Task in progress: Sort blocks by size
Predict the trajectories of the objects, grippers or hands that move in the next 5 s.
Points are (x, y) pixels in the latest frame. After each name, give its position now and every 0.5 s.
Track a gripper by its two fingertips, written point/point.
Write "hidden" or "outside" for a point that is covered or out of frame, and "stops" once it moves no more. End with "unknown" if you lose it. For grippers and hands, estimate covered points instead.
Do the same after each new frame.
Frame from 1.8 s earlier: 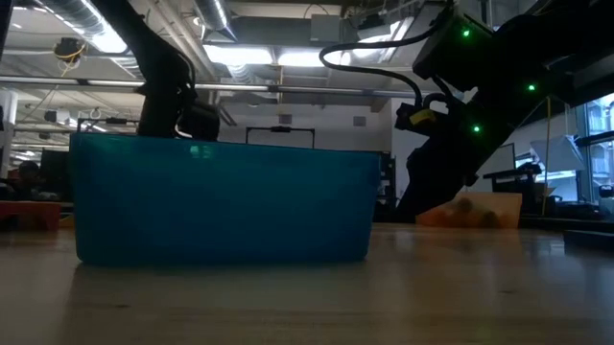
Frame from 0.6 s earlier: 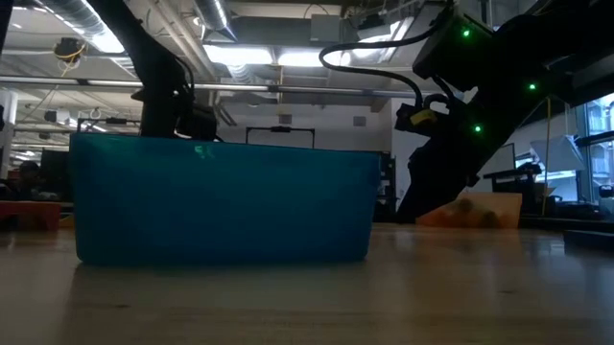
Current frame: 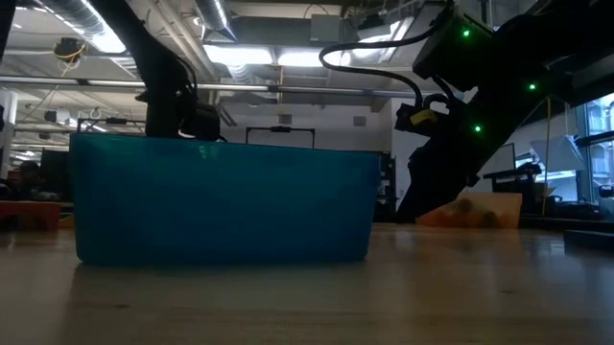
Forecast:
robot's left gripper: (153, 211)/(156, 214) (164, 201)/(168, 203) (165, 197)/(167, 200) (164, 207)/(166, 210) (166, 212)/(167, 214) (174, 185)/(174, 186) (258, 140)/(263, 139) (289, 162)/(295, 161) (286, 159)/(294, 157) (236, 113)/(244, 112) (164, 139)/(174, 144)

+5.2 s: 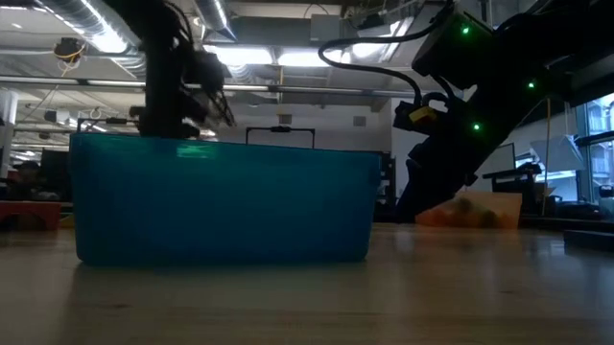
robot's left gripper: (157, 160)/(166, 167) (147, 190)/(153, 199) (148, 203)/(154, 209) (150, 213)/(152, 215) (154, 183)/(155, 184) (233, 138)/(235, 138) (274, 150)/(276, 149) (283, 173)/(285, 173) (273, 160)/(280, 158) (215, 122)/(222, 125) (182, 161)/(187, 166)

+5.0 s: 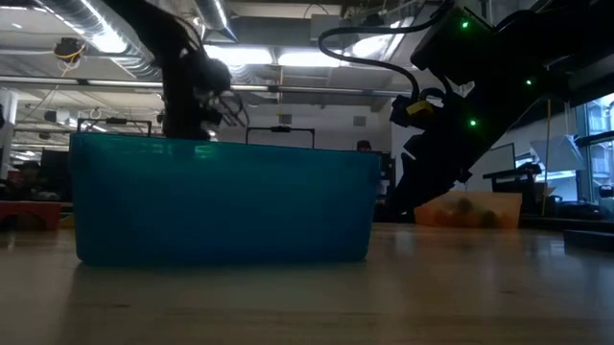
robot's left gripper: (182, 161)/(187, 166) (169, 191)/(167, 197) (172, 207)/(170, 213) (168, 214)/(167, 214) (201, 174)/(200, 175) (266, 142)/(267, 143) (279, 167)/(280, 169) (265, 155)/(268, 158) (200, 136)/(206, 140) (163, 163)/(172, 167) (148, 178)/(156, 182)

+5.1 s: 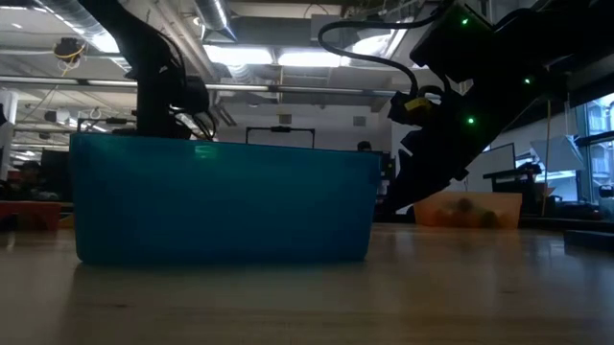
robot's left gripper: (147, 180)/(155, 183) (144, 186)/(153, 189) (140, 201)/(148, 205) (140, 200)/(148, 205) (140, 197)/(148, 202) (138, 206)/(146, 210) (153, 210)/(160, 213) (157, 210)/(158, 211) (183, 181)/(184, 182) (246, 142)/(249, 142) (277, 149)/(280, 148)

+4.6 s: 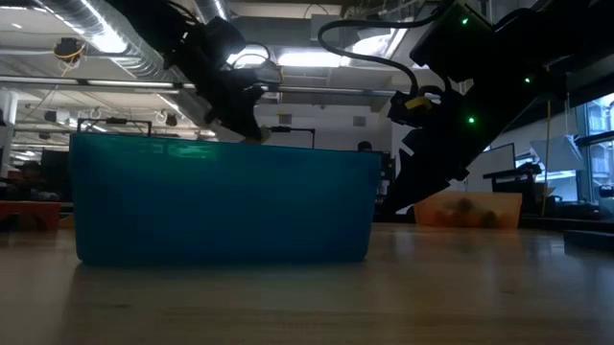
robot's left gripper: (257, 137)/(259, 137) (279, 156)/(281, 155) (277, 166)/(279, 165) (270, 170)/(275, 169) (240, 142)/(246, 143) (182, 157)/(193, 160) (164, 191)/(177, 195) (164, 208)/(177, 212) (169, 210)/(172, 212) (197, 193)/(199, 193) (229, 179)/(231, 179)

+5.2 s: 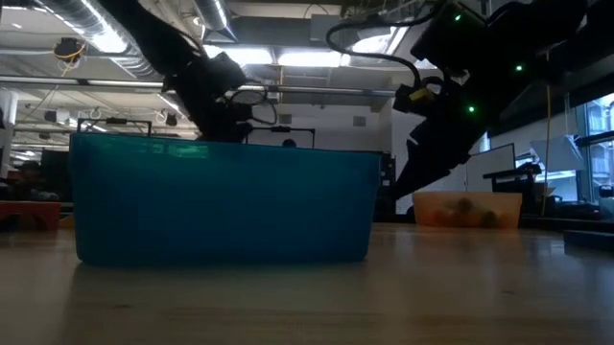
robot's left gripper: (243, 170)/(244, 170) (278, 140)/(279, 139) (305, 160)/(306, 159) (295, 163)/(301, 162) (218, 134)/(225, 136) (166, 177)/(172, 184) (138, 199)/(141, 209) (136, 202)/(136, 207) (139, 204)/(139, 205) (195, 174)/(195, 175) (273, 150)/(273, 150)
robot's right gripper: (394, 197)/(403, 190) (408, 214)/(417, 205) (390, 203)/(401, 202) stops

